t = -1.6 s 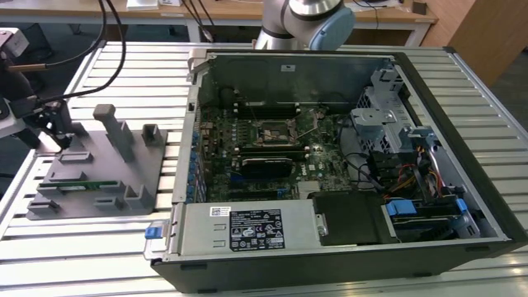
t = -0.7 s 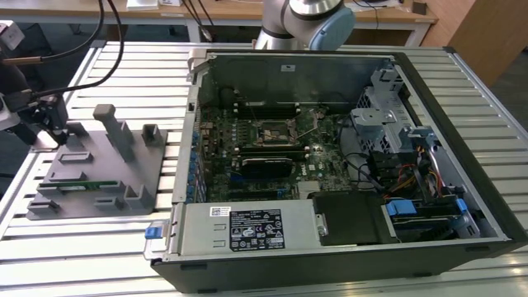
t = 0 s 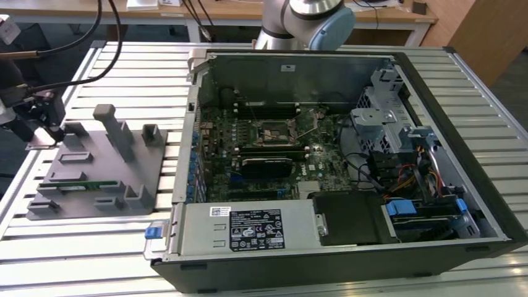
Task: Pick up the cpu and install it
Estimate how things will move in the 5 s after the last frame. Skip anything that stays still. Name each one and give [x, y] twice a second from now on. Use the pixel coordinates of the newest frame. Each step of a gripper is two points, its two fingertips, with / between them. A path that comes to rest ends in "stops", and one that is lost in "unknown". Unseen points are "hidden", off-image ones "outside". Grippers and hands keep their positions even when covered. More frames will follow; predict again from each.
silver square CPU: [42, 139] [39, 136] [35, 132] [31, 128] [27, 124] [23, 120] [20, 116] [16, 111] [13, 107] [9, 102] [6, 97]
gripper: [62, 145]/[36, 146] [60, 142]/[34, 143] [57, 139]/[31, 140] [54, 135]/[27, 136] [50, 131]/[23, 132] [47, 127]/[19, 127] [44, 123]/[15, 123] [41, 119]/[12, 120] [38, 115]/[9, 116] [35, 111]/[5, 111] [32, 106]/[2, 107]

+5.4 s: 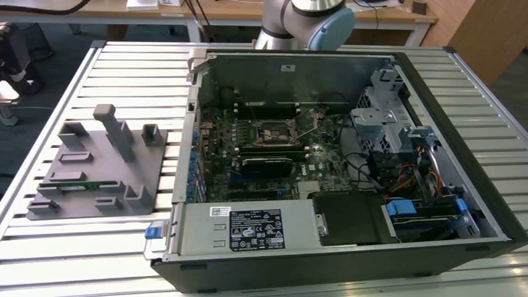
silver square CPU: [2, 92] [1, 86] [0, 82] [0, 78] [13, 78] [27, 77] [40, 76] [53, 75] [69, 75] [87, 75] [104, 75]
gripper: [29, 102]/outside [25, 96]/outside [21, 90]/outside [18, 85]/outside [26, 85]/outside [43, 85]/[11, 85] [59, 85]/[27, 85] [75, 84]/[44, 85] [91, 84]/[60, 84] [108, 84]/[77, 84] [124, 84]/[93, 84]

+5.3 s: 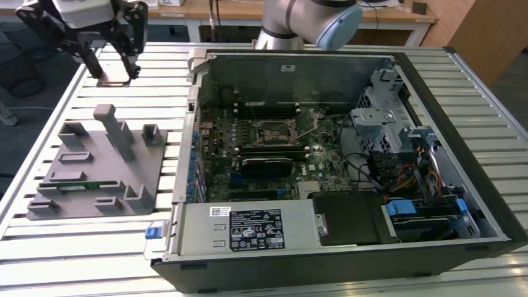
silver square CPU: [114, 75] [130, 75] [147, 75] [163, 75] [179, 74] [194, 74] [210, 74] [226, 73] [242, 73] [254, 73] [263, 73]
gripper: [133, 84]/[103, 84] [149, 83]/[119, 84] [164, 83]/[135, 83] [180, 83]/[151, 83] [195, 83]/[166, 83] [211, 83]/[182, 83] [225, 83]/[197, 83] [239, 83]/[210, 83] [258, 82]/[230, 82] [266, 78]/[239, 78] [276, 78]/[249, 78]

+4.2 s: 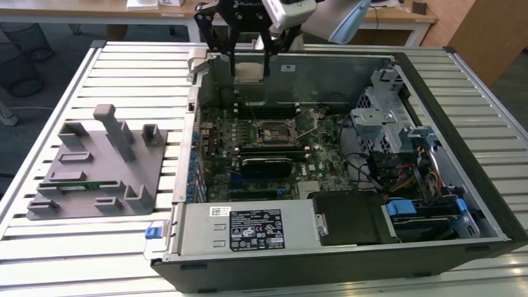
silver square CPU: [248, 73] [257, 73] [267, 73] [276, 73] [283, 73] stops
gripper: [262, 80]/[235, 80] [270, 78]/[243, 78] [279, 78]/[253, 79] [288, 79]/[262, 79] [295, 79]/[269, 79] [296, 79]/[270, 79] stops

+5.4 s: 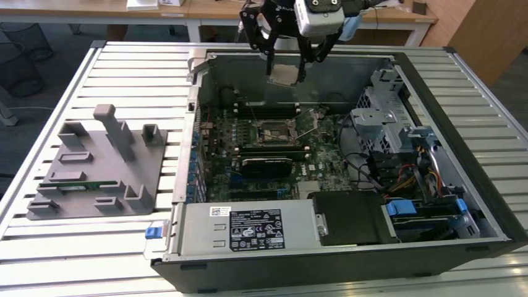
gripper: [297, 84]/[272, 79] [297, 85]/[272, 79] [297, 86]/[273, 79] [297, 88]/[273, 80] [297, 89]/[274, 80] [297, 90]/[274, 80] [297, 91]/[275, 81] [296, 93]/[276, 81] stops

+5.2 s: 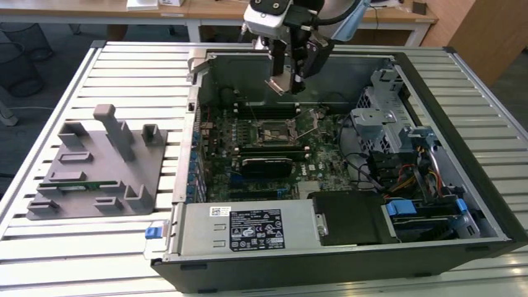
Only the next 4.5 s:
silver square CPU: [283, 82] [283, 82] [283, 83] [283, 84] [283, 86] [283, 89] stops
gripper: [294, 96]/[278, 82] [293, 97]/[279, 82] [292, 98]/[279, 83] [291, 99]/[280, 83] [290, 100]/[280, 84] [289, 103]/[280, 87] stops

